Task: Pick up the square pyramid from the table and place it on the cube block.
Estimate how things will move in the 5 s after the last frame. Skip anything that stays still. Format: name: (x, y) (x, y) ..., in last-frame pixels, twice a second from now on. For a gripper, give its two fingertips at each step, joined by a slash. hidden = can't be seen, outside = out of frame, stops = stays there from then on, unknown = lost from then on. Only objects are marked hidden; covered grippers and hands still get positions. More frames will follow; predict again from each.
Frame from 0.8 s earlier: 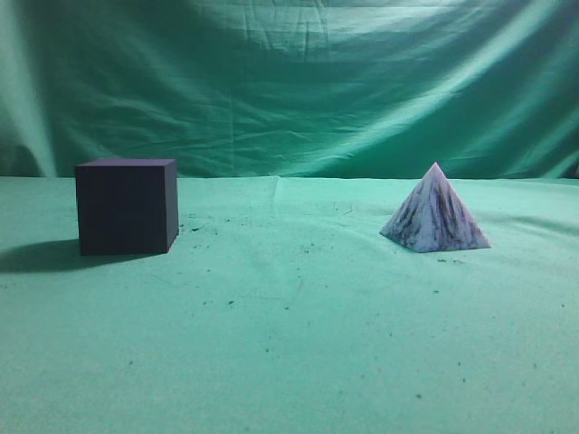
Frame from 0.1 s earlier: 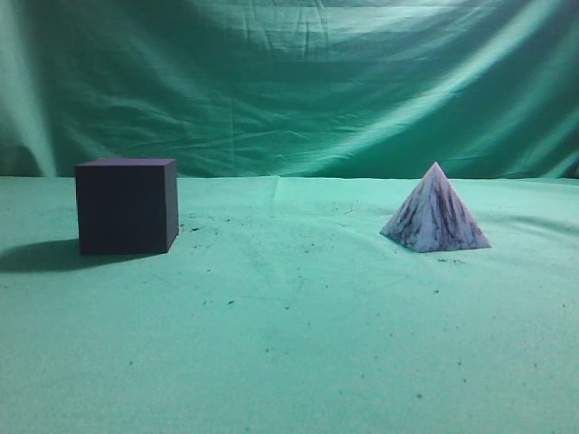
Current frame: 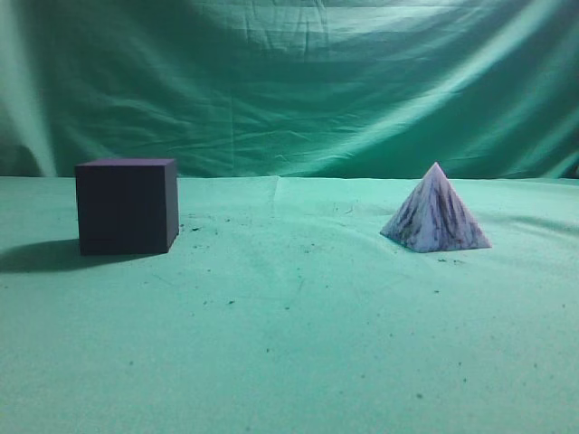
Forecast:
marbled white square pyramid: (435, 215) (435, 215) (435, 215) (435, 215) (435, 215) (435, 216) (434, 216) (368, 107) (200, 65) (130, 91) (125, 118)
black robot gripper: outside outside outside outside (432, 122)/(522, 131) (420, 174)/(499, 173) (407, 226)/(476, 215) (338, 131)/(401, 119) (164, 87)/(236, 80) outside outside

